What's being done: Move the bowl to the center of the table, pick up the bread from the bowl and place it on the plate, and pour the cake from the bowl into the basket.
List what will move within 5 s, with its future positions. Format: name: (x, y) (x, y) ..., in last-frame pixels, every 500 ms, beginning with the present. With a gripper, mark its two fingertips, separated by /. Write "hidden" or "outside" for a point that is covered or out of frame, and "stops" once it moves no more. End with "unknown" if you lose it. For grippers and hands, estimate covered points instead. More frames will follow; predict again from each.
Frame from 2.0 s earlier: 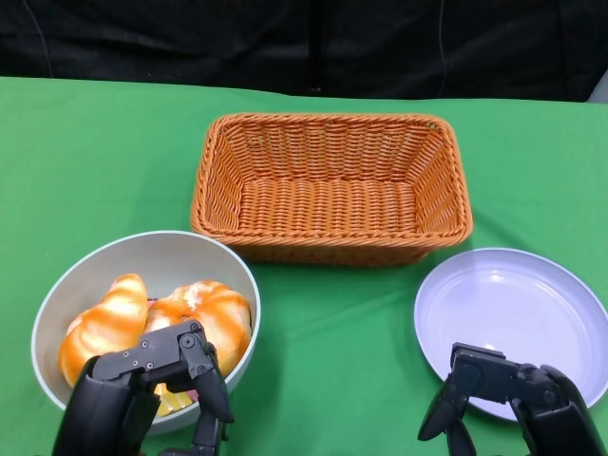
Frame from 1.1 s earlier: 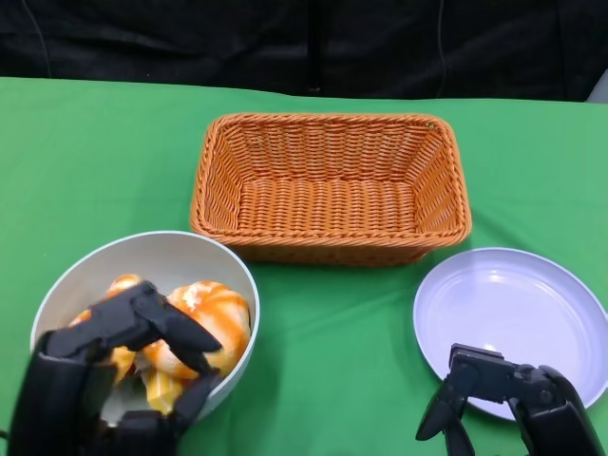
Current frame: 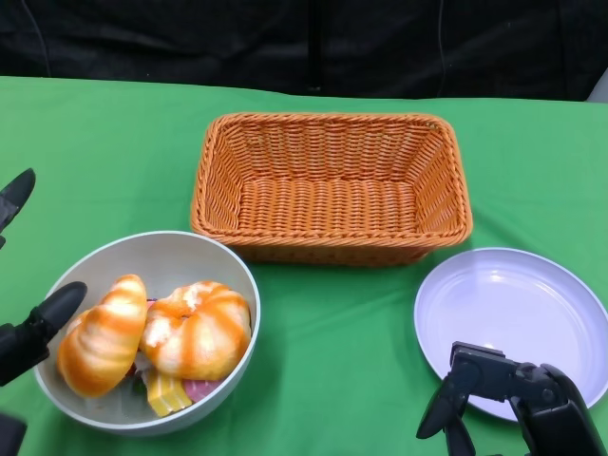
pale grey-blue bowl: (145, 333) (145, 333) (145, 333) (189, 333) (230, 335) (263, 342) (293, 346) (294, 346) (295, 347) (297, 348) (301, 350)
ring-shaped bread: (103, 336) (103, 336) (103, 336) (146, 337) (187, 340) (222, 350) (255, 354) (254, 354) (253, 354) (262, 341) (286, 311)
ring-shaped bread: (196, 331) (196, 331) (196, 331) (239, 331) (280, 332) (311, 336) (336, 340) (337, 341) (338, 342) (341, 339) (349, 332)
yellow cake slice: (165, 391) (165, 391) (165, 391) (206, 391) (246, 392) (283, 397) (317, 401) (313, 403) (310, 404) (310, 404) (316, 404)
magenta-pink cake slice: (197, 374) (197, 374) (197, 374) (239, 373) (280, 372) (310, 373) hidden hidden hidden (343, 381) (346, 380)
chocolate cake slice: (136, 357) (136, 357) (136, 357) (176, 357) (216, 358) (244, 362) hidden hidden hidden hidden (283, 367)
salmon-pink cake slice: (143, 319) (143, 319) (143, 319) hidden hidden hidden hidden hidden hidden hidden (279, 335)
left gripper: (85, 285)/(32, 171) (71, 282)/(14, 213) (75, 277)/(45, 257) (92, 295)/(86, 258) (113, 313)/(125, 262) (147, 330)/(160, 276) (182, 338)/(195, 283) (187, 327)/(189, 278) (192, 315)/(183, 274) (190, 306)/(177, 268) (178, 299)/(170, 262)
right gripper: (450, 417)/(418, 436) (451, 419)/(418, 438) (453, 420)/(420, 439) (421, 394)/(392, 381) (384, 376)/(359, 326) (330, 389)/(302, 290) (301, 390)/(263, 288) (289, 393)/(251, 302) (277, 395)/(238, 316) (280, 388)/(244, 322) (306, 365)/(279, 315)

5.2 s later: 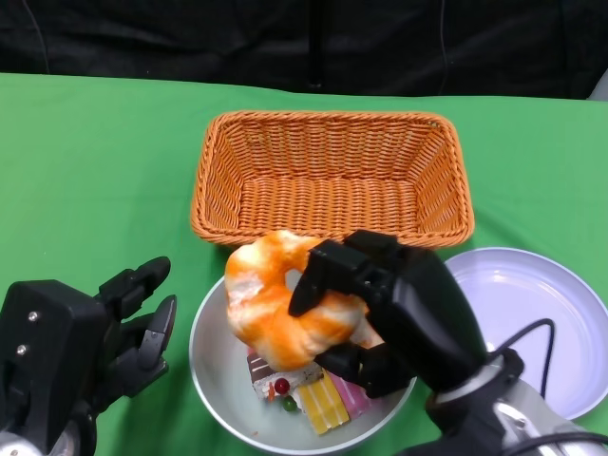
pale grey-blue bowl: (303, 351) (303, 351) (302, 351) (301, 351) (300, 351) (295, 351) (289, 349) stops
ring-shaped bread: (295, 299) (371, 275) (411, 269) (452, 263) (492, 257) (492, 281) (492, 298) (489, 312) (480, 329) (472, 332) (473, 332)
ring-shaped bread: (352, 329) (389, 342) (402, 337) (416, 331) (430, 326) (435, 333) (432, 332) (422, 315) (416, 301) stops
yellow cake slice: (318, 404) (318, 404) (318, 404) (317, 404) (316, 404) (309, 404) (304, 402) stops
magenta-pink cake slice: (347, 379) (347, 379) (347, 378) (347, 378) (347, 377) (341, 379) (335, 376) (332, 370) stops
chocolate cake slice: (283, 367) (283, 367) (282, 366) (282, 366) (281, 366) (276, 366) (270, 364) stops
salmon-pink cake slice: (279, 335) (279, 335) (278, 335) (277, 335) (276, 335) (273, 335) (267, 334) (261, 332) stops
left gripper: (174, 296)/(167, 259) (172, 297)/(167, 259) (170, 298)/(165, 260) (168, 298)/(163, 260) (166, 298)/(161, 260) (164, 301)/(159, 262) (167, 307)/(160, 260) (184, 319)/(170, 250) (200, 329)/(183, 242) (200, 332)/(185, 243) (202, 336)/(187, 246)
right gripper: (316, 356)/(293, 313) (392, 339)/(376, 281) (430, 330)/(414, 276) (468, 321)/(452, 270) (505, 313)/(489, 264) (507, 332)/(486, 284) (500, 347)/(477, 286) (490, 355)/(476, 263) (496, 362)/(497, 248) (487, 364)/(492, 234) (454, 364)/(452, 226)

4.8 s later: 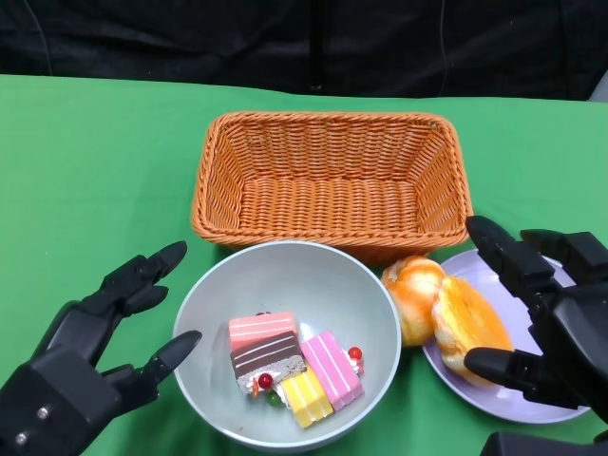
ring-shaped bread: (472, 332) (474, 332) (474, 332) hidden hidden (517, 294) (537, 283) (549, 295) (547, 305) (542, 312) (541, 313)
ring-shaped bread: (413, 301) (413, 301) (413, 301) (410, 303) (407, 305) (408, 300) (434, 280) (476, 288) (479, 288) (471, 285) (469, 284)
lavender plate: (514, 334) (514, 334) (514, 334) (515, 325) (517, 316) (516, 310) stops
left gripper: (200, 333)/(185, 244) (204, 341)/(189, 249) (210, 344)/(197, 250) (215, 347)/(202, 252) (220, 350)/(208, 253) (223, 352)/(211, 255) (221, 352)/(209, 254) (219, 351)/(207, 254) (219, 363)/(216, 257) (219, 377)/(227, 261) (196, 410)/(244, 306)
right gripper: (465, 358)/(468, 219) (439, 372)/(428, 237) (425, 372)/(406, 257) (421, 363)/(403, 277) (418, 353)/(400, 296) (423, 339)/(404, 307) (458, 320)/(438, 290) (503, 328)/(481, 295) (506, 336)/(487, 265) (498, 342)/(483, 225) (488, 345)/(479, 214)

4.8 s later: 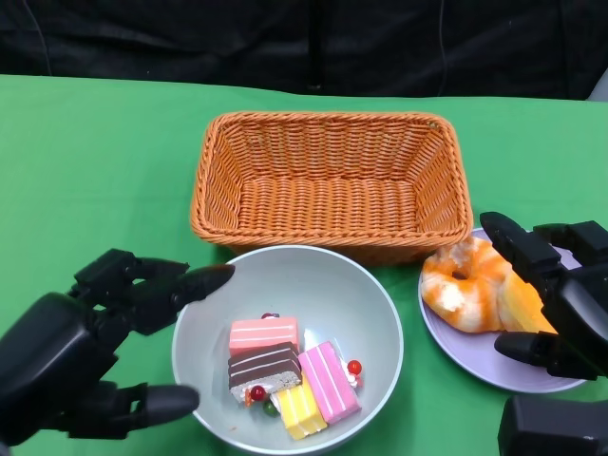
pale grey-blue bowl: (288, 351) (288, 351) (288, 351) (292, 339) (294, 353) (285, 349) (300, 302) (325, 240) (351, 181) (362, 146) (347, 131)
yellow cake slice: (297, 408) (297, 408) (297, 408) (306, 391) (311, 403) (305, 393) (324, 346) hidden hidden hidden hidden
magenta-pink cake slice: (330, 382) (330, 382) (330, 382) (334, 363) (342, 374) (341, 362) (359, 311) hidden hidden hidden hidden
chocolate cake slice: (265, 371) (265, 371) (265, 371) (270, 358) (277, 374) (273, 370) (285, 326) hidden hidden hidden hidden
salmon-pink cake slice: (263, 336) (263, 336) (263, 336) (266, 325) (274, 345) (270, 344) (276, 303) hidden hidden hidden hidden
left gripper: (199, 398)/(234, 269) (191, 427)/(259, 361) (194, 444)/(260, 402) (215, 426)/(243, 416) (210, 441)/(242, 421) (197, 441)/(225, 414) (211, 406)/(234, 371) (247, 330)/(263, 282) (286, 251)/(291, 192) (313, 196)/(300, 152) (292, 160)/(279, 131)
right gripper: (495, 343)/(482, 215) (478, 348)/(475, 212) (448, 364)/(442, 230) (439, 379)/(432, 240) (455, 348)/(459, 217) (462, 336)/(469, 225) (470, 339)/(444, 313) (475, 356)/(441, 360) (480, 372)/(446, 386) stops

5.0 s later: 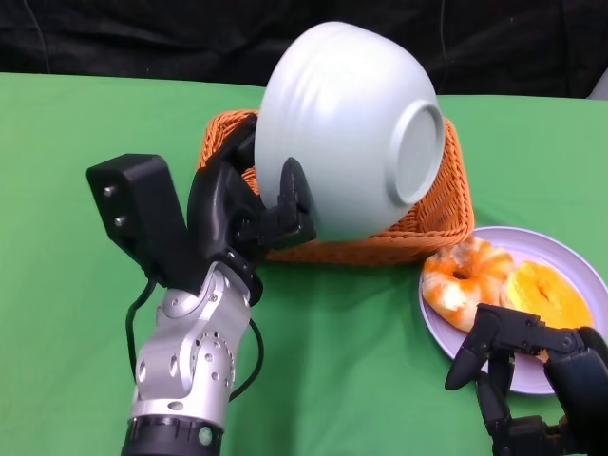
pale grey-blue bowl: (347, 131) (314, 139) (309, 144) (345, 103) (345, 131) (346, 160) (326, 212) (306, 264) (288, 309) (282, 324) (275, 339)
left gripper: (292, 160)/(279, 131) (247, 150)/(252, 138) (236, 156)/(247, 147) (266, 132)/(259, 108) (275, 180)/(264, 140) (283, 228)/(269, 171) (263, 292)/(266, 248) (242, 356)/(264, 325) (224, 409)/(264, 387) (213, 420)/(272, 389) (201, 430)/(281, 390)

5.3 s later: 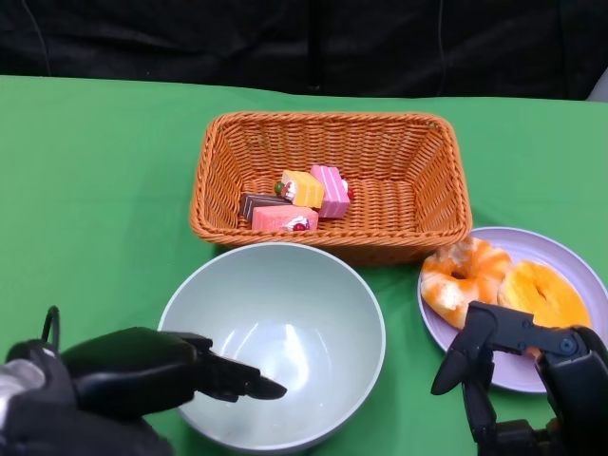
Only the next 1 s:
left gripper: (195, 437)/(286, 391) (216, 377)/(284, 340) (220, 347)/(256, 362)
right gripper: (469, 375)/(433, 392) (453, 374)/(416, 392) (437, 385)/(404, 405)

